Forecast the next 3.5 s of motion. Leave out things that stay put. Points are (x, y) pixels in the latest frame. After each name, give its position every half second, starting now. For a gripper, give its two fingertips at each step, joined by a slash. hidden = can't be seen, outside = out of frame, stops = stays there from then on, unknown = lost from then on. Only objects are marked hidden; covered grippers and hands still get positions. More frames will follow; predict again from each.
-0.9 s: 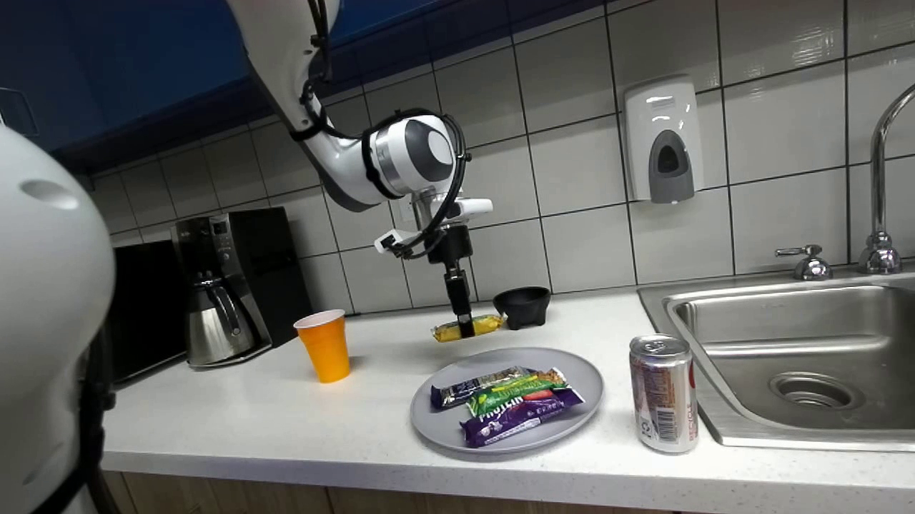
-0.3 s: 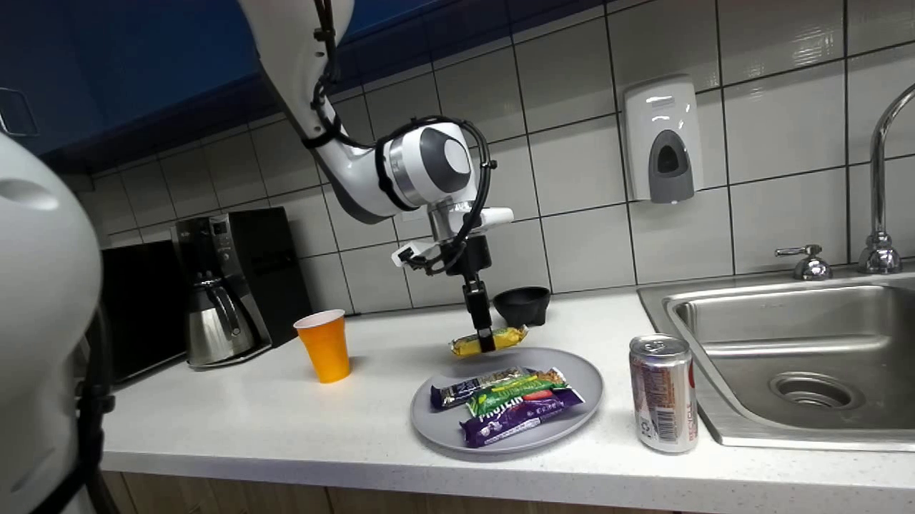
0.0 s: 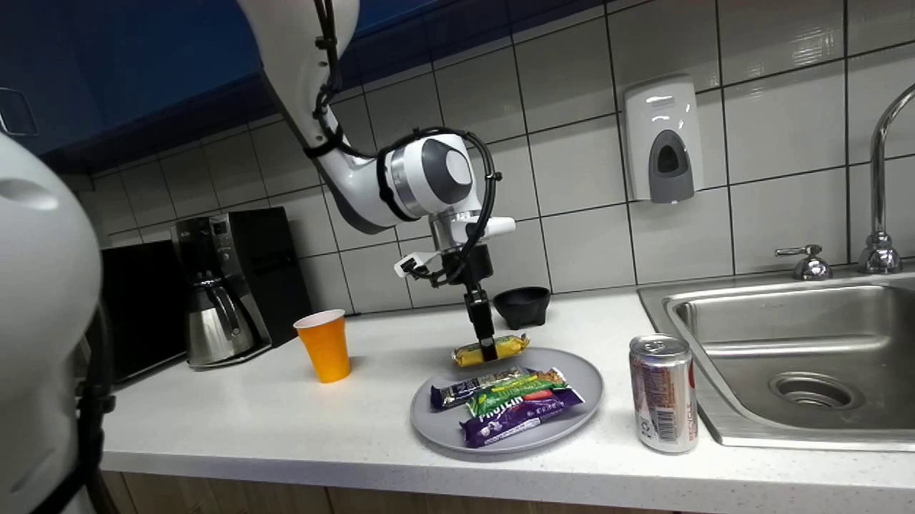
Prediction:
gripper: (492, 359)/(488, 353) (493, 366)/(489, 360) (494, 368)/(488, 361) (492, 358)/(479, 345) (473, 342)/(452, 331) (441, 336)/(408, 328) (412, 325)/(373, 317) (392, 323)/(349, 318)

